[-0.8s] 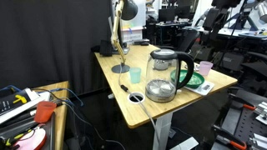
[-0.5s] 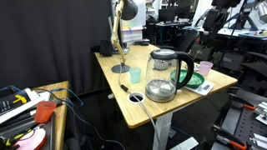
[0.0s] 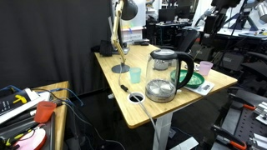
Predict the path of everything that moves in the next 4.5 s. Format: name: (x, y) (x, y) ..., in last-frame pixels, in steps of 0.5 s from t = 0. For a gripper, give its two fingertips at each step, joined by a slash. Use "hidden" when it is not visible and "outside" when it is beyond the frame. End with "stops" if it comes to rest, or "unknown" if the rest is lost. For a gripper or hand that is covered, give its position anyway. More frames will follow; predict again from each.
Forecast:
glass electric kettle with black handle: (167, 76) (167, 76) (167, 76) (167, 76) (167, 76) (167, 76) (166, 75) (164, 73) (161, 66) (160, 65)
black robot gripper: (201, 43)/(208, 45) (199, 47)/(202, 48) (196, 52)/(198, 53) (193, 57)/(195, 58) (192, 58)/(194, 59) (191, 59)/(193, 60) (189, 58)/(191, 59) (185, 57)/(187, 58) (176, 56)/(178, 57) (176, 51)/(178, 52)

